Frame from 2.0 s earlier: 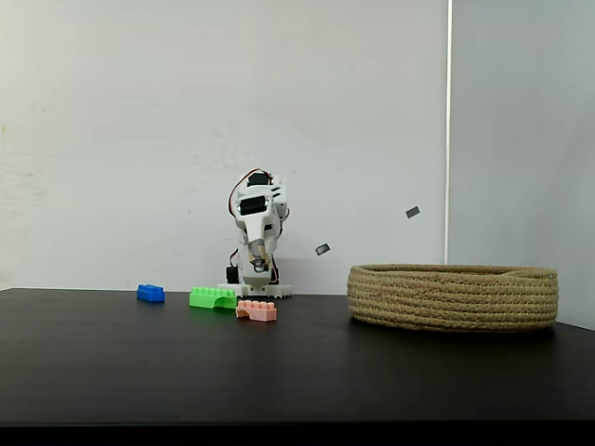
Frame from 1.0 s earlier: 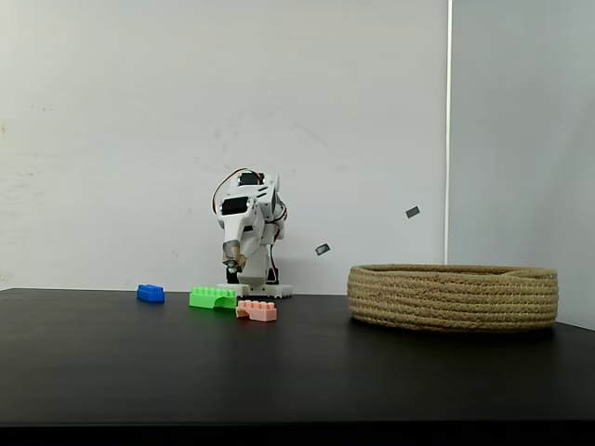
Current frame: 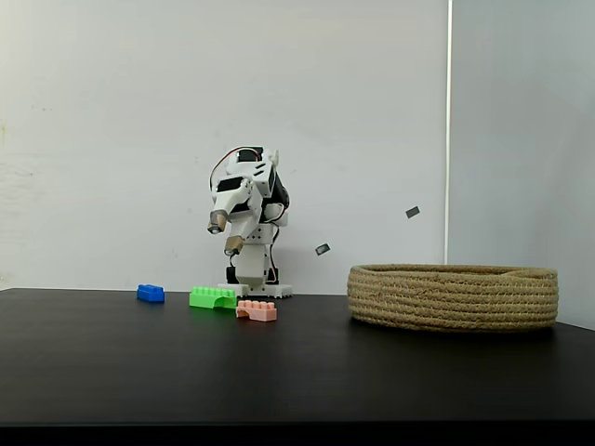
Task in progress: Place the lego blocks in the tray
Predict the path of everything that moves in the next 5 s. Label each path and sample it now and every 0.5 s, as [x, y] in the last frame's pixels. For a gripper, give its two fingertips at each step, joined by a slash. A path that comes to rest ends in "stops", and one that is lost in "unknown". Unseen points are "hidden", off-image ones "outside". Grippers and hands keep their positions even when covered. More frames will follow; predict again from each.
green lego block: [213, 298] [213, 298] [213, 298] [245, 259] [278, 221] [330, 191] [390, 197] hidden hidden hidden hidden
gripper: [233, 256]/[219, 235] [228, 291]/[200, 271] [227, 300]/[196, 281] [227, 310]/[218, 304] [240, 265]/[235, 257] [339, 182]/[338, 169] [398, 186]/[397, 173] [403, 208]/[396, 175] [305, 258]/[283, 238] [280, 301]/[242, 289] [275, 315]/[231, 307]

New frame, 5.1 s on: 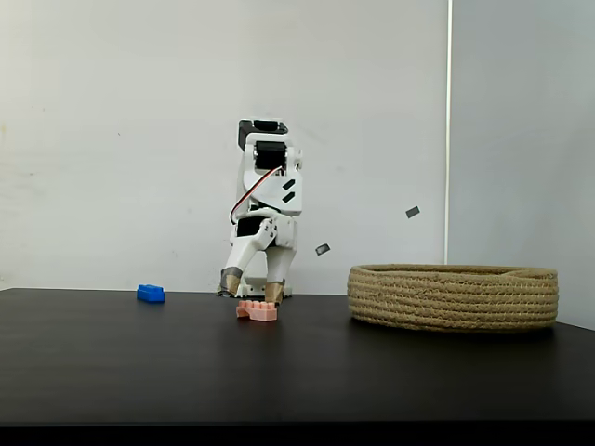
pink lego block: [257, 310] [266, 310] [297, 267] [360, 201] [389, 197] hidden hidden hidden hidden hidden hidden
gripper: [273, 319]/[227, 311] [271, 328]/[246, 323] [291, 281]/[283, 278] [371, 210]/[367, 206] [397, 215]/[390, 201] [355, 226]/[337, 206] [214, 267]/[155, 253] [179, 294]/[118, 294] [182, 301]/[122, 299] [163, 305]/[123, 292] [158, 304]/[149, 300]

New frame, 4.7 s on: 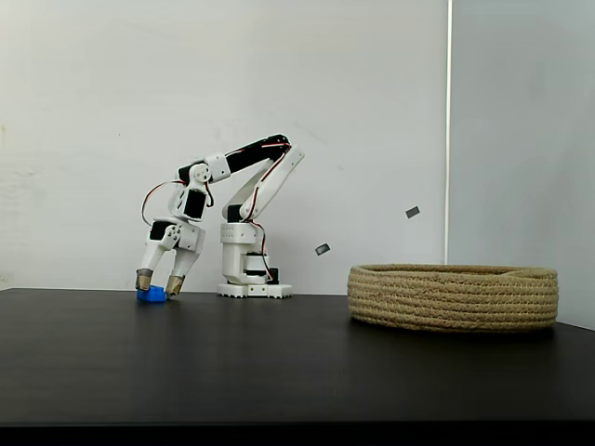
blue lego block: [152, 294] [150, 289] [182, 206] [296, 191] [377, 211] [394, 250] hidden hidden hidden hidden hidden
gripper: [159, 306]/[137, 298] [153, 293]/[145, 286] [205, 202]/[199, 189] [318, 189]/[314, 177] [389, 199]/[387, 188] [382, 198]/[371, 152] [301, 192]/[301, 191] [283, 212]/[283, 212] [278, 265]/[278, 265] [278, 265]/[278, 265] [271, 265]/[271, 265]

